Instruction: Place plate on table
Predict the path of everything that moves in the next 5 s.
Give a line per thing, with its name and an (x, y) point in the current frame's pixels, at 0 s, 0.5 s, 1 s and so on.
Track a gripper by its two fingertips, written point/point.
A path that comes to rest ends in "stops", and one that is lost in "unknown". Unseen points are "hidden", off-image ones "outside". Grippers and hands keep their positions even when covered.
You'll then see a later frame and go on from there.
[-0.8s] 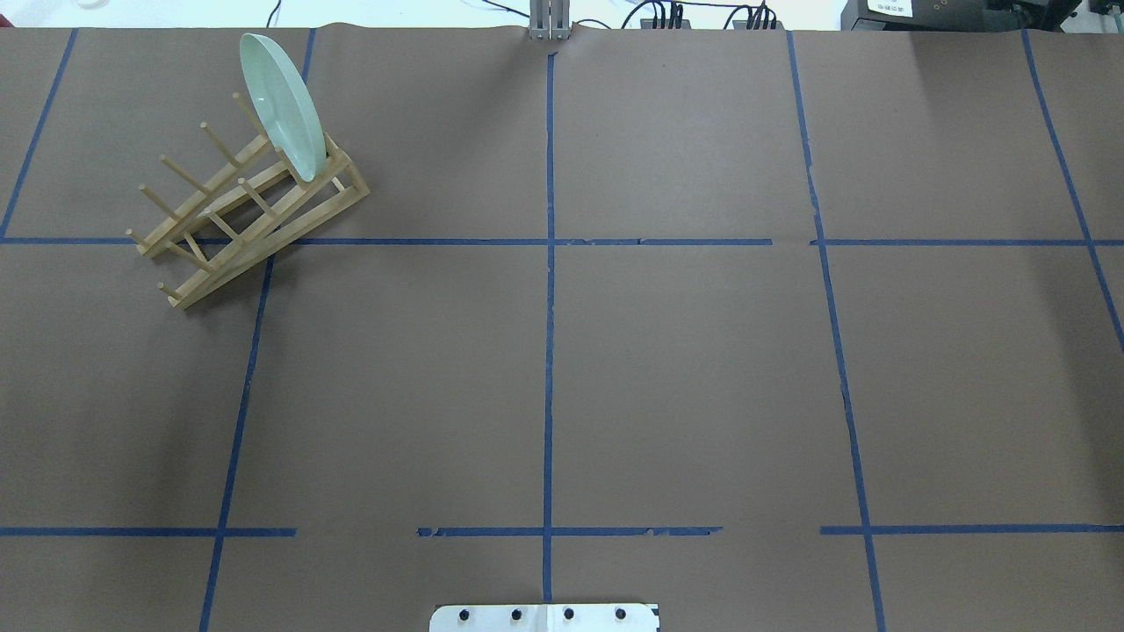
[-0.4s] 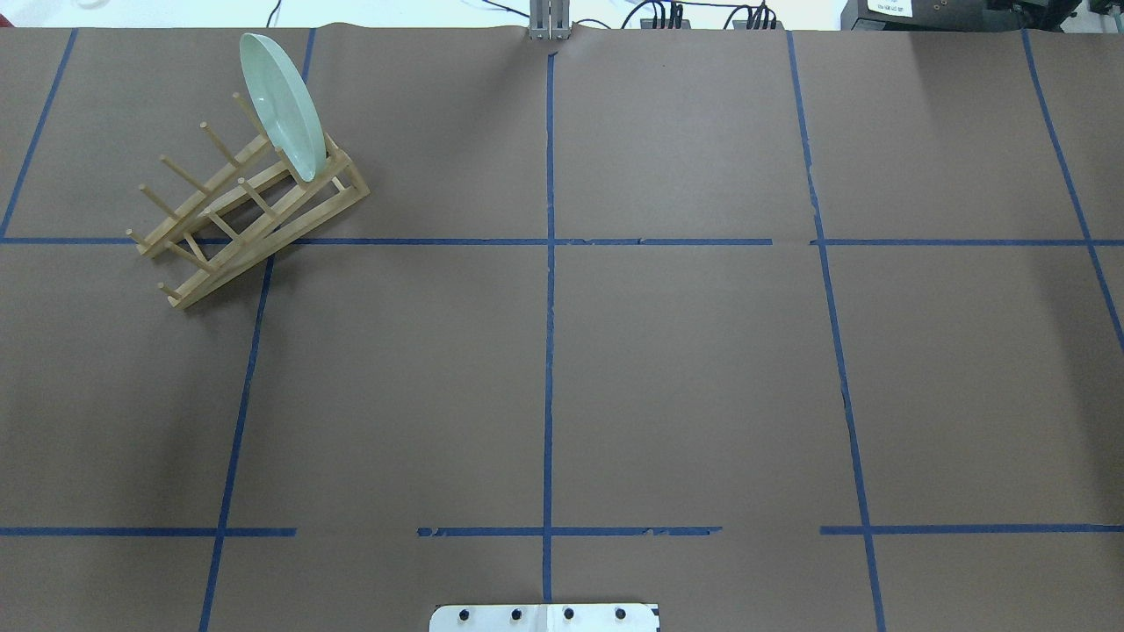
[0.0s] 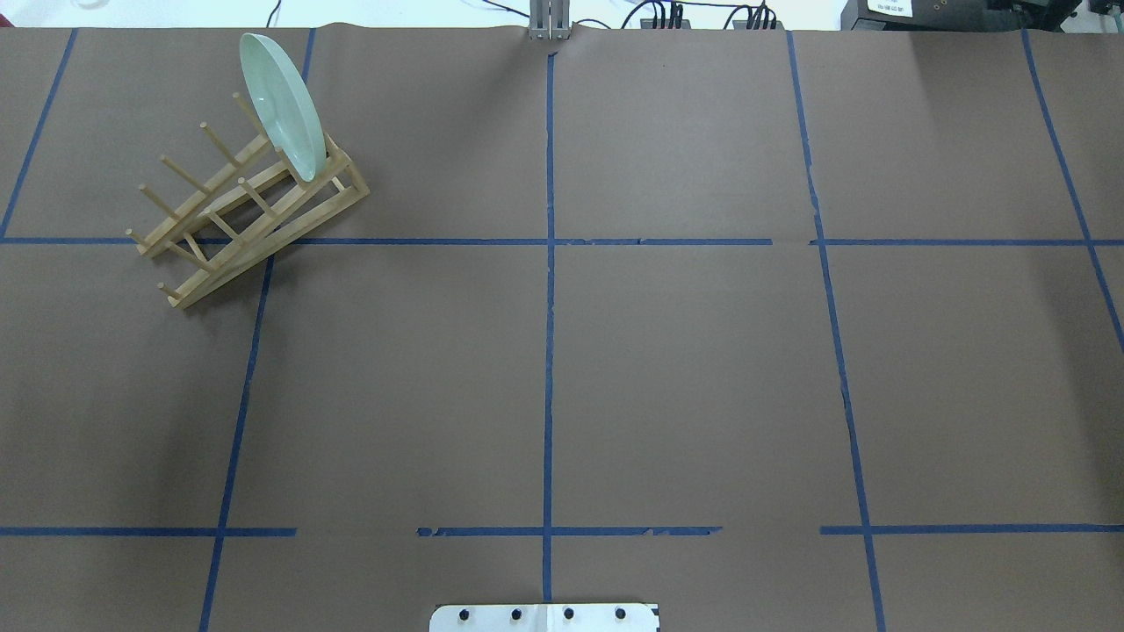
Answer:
pale green plate: (283, 107) (283, 107) (283, 107) (283, 107) (283, 107) (283, 107) (284, 84) (286, 55) (318, 155) (356, 278) (381, 356)
robot's left gripper: outside outside outside/(39, 80) (186, 73)/(211, 10) (266, 90)/(290, 27) (288, 76)/(302, 43) (276, 25)/(277, 23) outside (414, 85)/(416, 83) (453, 270)/(455, 269) (442, 342)/(444, 341)

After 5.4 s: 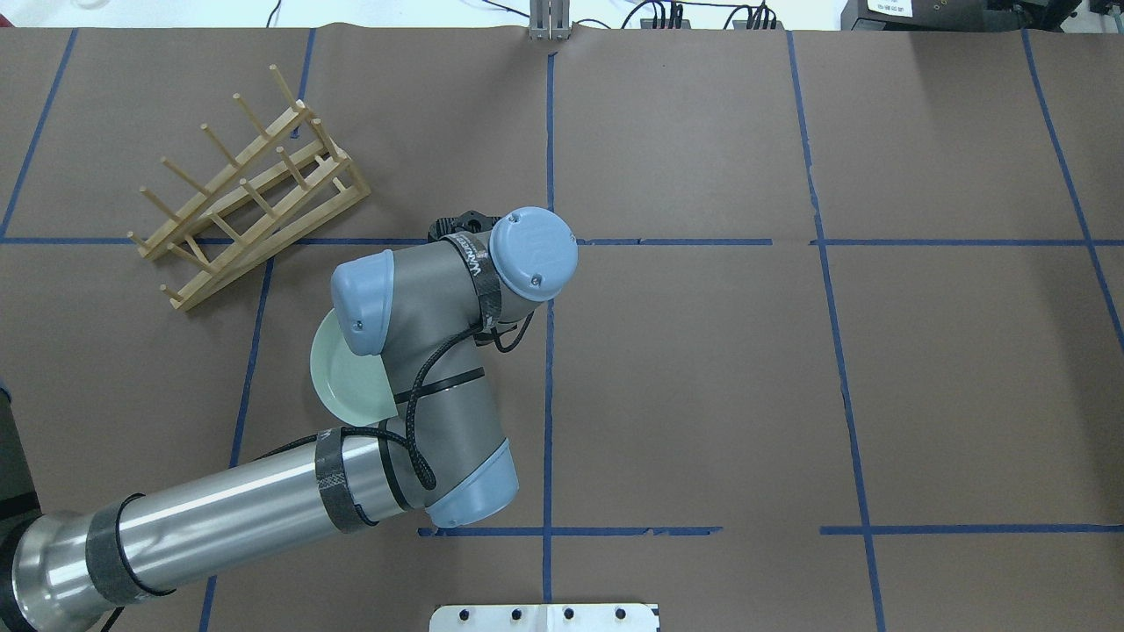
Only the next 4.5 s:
robot's left gripper: (448, 343)/(450, 343) (410, 273)/(462, 270) (128, 33)/(215, 28) outside outside outside outside outside outside outside

